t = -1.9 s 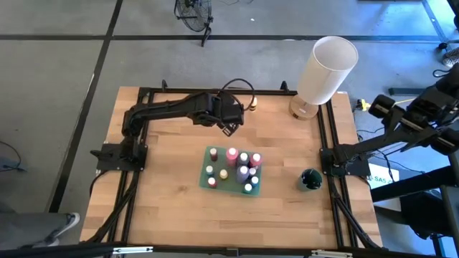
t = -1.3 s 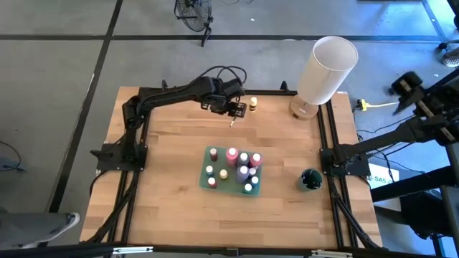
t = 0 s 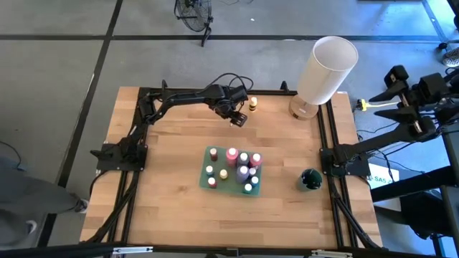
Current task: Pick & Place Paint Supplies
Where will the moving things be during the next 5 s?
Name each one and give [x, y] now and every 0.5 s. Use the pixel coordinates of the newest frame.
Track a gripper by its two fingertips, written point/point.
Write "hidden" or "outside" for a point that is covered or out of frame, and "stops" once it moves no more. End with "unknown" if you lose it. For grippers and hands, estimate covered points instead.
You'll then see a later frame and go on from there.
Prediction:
thin paintbrush: [237, 111] [237, 111] [237, 111] [237, 111] [237, 111] [237, 111] [237, 111] [237, 111] hidden [231, 100] [244, 86]
robot's left gripper: [228, 116]/[236, 121] [229, 117]/[235, 121] [233, 122]/[238, 126] [231, 121]/[237, 125] [231, 122]/[235, 125] [229, 125]/[233, 128] [228, 126]/[231, 128] [229, 127]/[229, 127] [224, 125]/[224, 125] [211, 114]/[211, 114] [215, 80]/[215, 80]
robot's right gripper: [373, 114]/[368, 101] [369, 109]/[366, 96] [368, 109]/[365, 97] [368, 109]/[365, 97] [368, 109]/[365, 97] [368, 109]/[365, 97] [368, 109]/[365, 97] [368, 109]/[365, 96] [368, 108]/[365, 96] [366, 98]/[365, 86] [361, 106]/[356, 97]

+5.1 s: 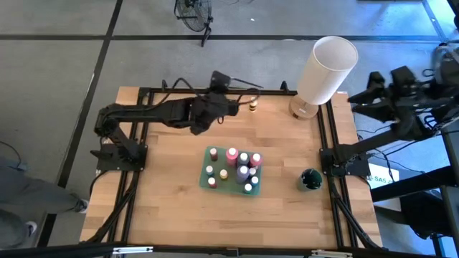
thin paintbrush: [247, 82] [274, 102] [284, 121] [287, 130] [287, 132] [287, 131] [287, 129] [286, 125] hidden hidden hidden
robot's left gripper: [223, 77]/[223, 77] [256, 85]/[256, 85] [270, 105]/[270, 105] [274, 113]/[274, 113] [273, 112]/[273, 112] [273, 112]/[273, 112] [273, 111]/[273, 111] [271, 109]/[271, 109] [273, 110]/[272, 111] [240, 63]/[243, 68] [228, 55]/[233, 58]
robot's right gripper: [352, 109]/[348, 100] [322, 117]/[318, 108] [309, 122]/[305, 115] [294, 124]/[292, 117] [281, 125]/[280, 119] [280, 127]/[280, 120] [280, 129]/[279, 125] [280, 127]/[280, 126] [282, 127]/[282, 126] [326, 115]/[326, 115] [398, 128]/[397, 127]

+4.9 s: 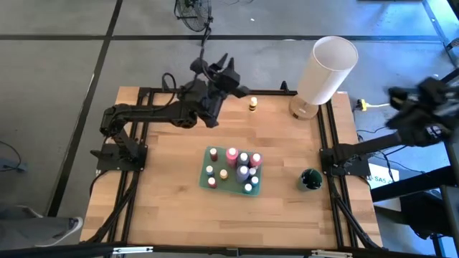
thin paintbrush: hidden hidden hidden [394, 203] [393, 193] [387, 185] [369, 181] [363, 178] [361, 181] [353, 181] [338, 175]
robot's left gripper: [227, 52]/[231, 55] [234, 68]/[238, 70] [232, 63]/[236, 66] [233, 60]/[237, 62] [246, 66]/[249, 68] [253, 80]/[254, 82] [255, 91]/[255, 91] [254, 88]/[254, 88] [268, 92]/[268, 92] [277, 99]/[277, 99] [277, 97]/[277, 97]
robot's right gripper: [382, 127]/[381, 126] [427, 152]/[426, 151] [368, 151]/[368, 150] [359, 173]/[359, 172] [347, 182]/[346, 181] [357, 185]/[356, 184] [340, 180]/[340, 179] [330, 173]/[330, 172] [346, 185]/[345, 184] [360, 187]/[359, 186] [340, 175]/[340, 174]

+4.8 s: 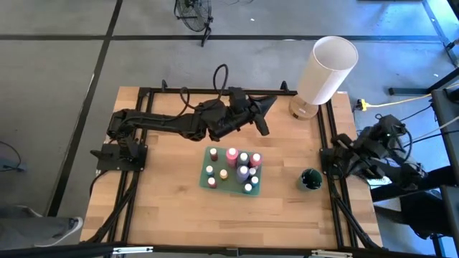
thin paintbrush: [342, 176] [332, 173] [322, 172] [315, 175] hidden hidden hidden hidden hidden hidden hidden
robot's left gripper: [277, 96]/[277, 96] [277, 100]/[277, 100] [278, 105]/[278, 105] [282, 117]/[282, 117] [285, 133]/[285, 133] stops
robot's right gripper: [345, 177]/[345, 176] [334, 172]/[333, 172] [323, 171]/[322, 170] [317, 178]/[316, 177] [307, 179]/[307, 178] [301, 179]/[300, 178] [304, 175]/[304, 174] stops

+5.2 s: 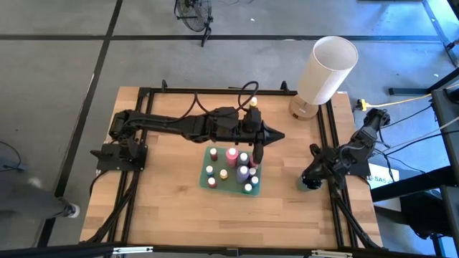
robot's left gripper: [284, 136]/[284, 136] [277, 115]/[278, 116] [273, 102]/[276, 107] [263, 73]/[268, 82] [248, 72]/[253, 80] [257, 86]/[259, 93] [255, 91]/[257, 98] [254, 96]/[256, 103] stops
robot's right gripper: [306, 178]/[303, 173] [352, 169]/[343, 164] [381, 160]/[371, 154] [387, 151]/[377, 145] [370, 140]/[362, 132] [367, 136]/[359, 128] [365, 138]/[357, 130] [363, 137]/[356, 129] stops

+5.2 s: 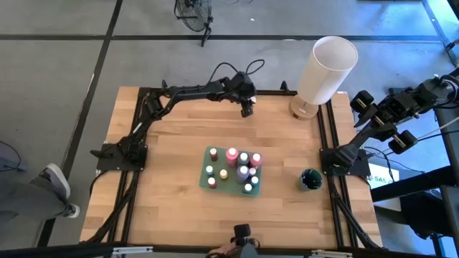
small yellow paint bottle: [252, 102] [250, 85] [235, 115] [231, 161] hidden hidden [230, 185] hidden hidden hidden hidden
robot's left gripper: [255, 99]/[256, 103] [252, 80]/[254, 86] [234, 106]/[239, 111] [233, 162]/[238, 166] [231, 175]/[236, 179] [230, 178]/[235, 181] [229, 180]/[234, 183] [228, 179]/[233, 182] [227, 178]/[232, 181] [225, 178]/[232, 181] [224, 174]/[234, 179]
robot's right gripper: [362, 135]/[355, 127] [361, 138]/[353, 130] [363, 141]/[355, 133] [360, 143]/[353, 135] [358, 144]/[351, 137] [358, 144]/[351, 137] [356, 142]/[349, 135] [353, 146]/[346, 139] stops

